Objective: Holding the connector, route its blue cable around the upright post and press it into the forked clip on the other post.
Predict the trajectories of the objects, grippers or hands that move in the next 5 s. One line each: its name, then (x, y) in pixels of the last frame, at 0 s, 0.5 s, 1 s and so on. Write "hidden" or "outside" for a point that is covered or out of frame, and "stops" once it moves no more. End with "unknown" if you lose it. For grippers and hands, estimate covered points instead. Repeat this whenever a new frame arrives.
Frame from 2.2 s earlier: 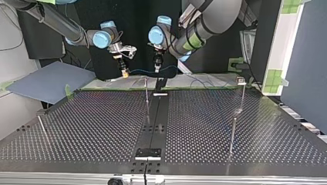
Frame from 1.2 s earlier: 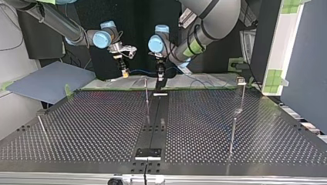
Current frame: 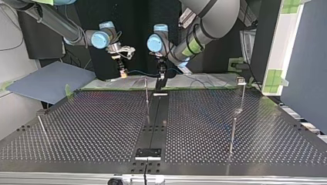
blue cable with connector: (193, 79) (192, 79) (191, 79) (190, 80) (189, 82) (189, 85) (188, 88) (188, 94) (187, 98) stops
robot's left gripper: (162, 77) (162, 76) (159, 76) (159, 79) (157, 81) (156, 85) (155, 86) (156, 87) (156, 90) stops
robot's right gripper: (125, 74) (121, 75) (118, 77) (117, 78) (116, 79) (115, 80) (115, 80) (114, 81) (111, 83) (110, 87) (108, 88)

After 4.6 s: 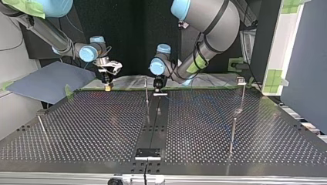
blue cable with connector: (186, 100) (186, 99) (186, 98) (186, 93) (186, 89) stops
robot's left gripper: (157, 90) (157, 90) (160, 89) (158, 83) (153, 78) (151, 76) (150, 76) (149, 75) (150, 75) (149, 75) (148, 73)

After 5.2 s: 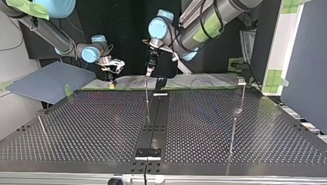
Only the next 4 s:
robot's left gripper: (149, 72) (151, 71) (152, 67) (159, 64) (177, 59) (189, 52) (186, 53) stops
robot's right gripper: (113, 85) (115, 84) (116, 84) (117, 84) (117, 84) (117, 84) (118, 84) (113, 88) (111, 93)

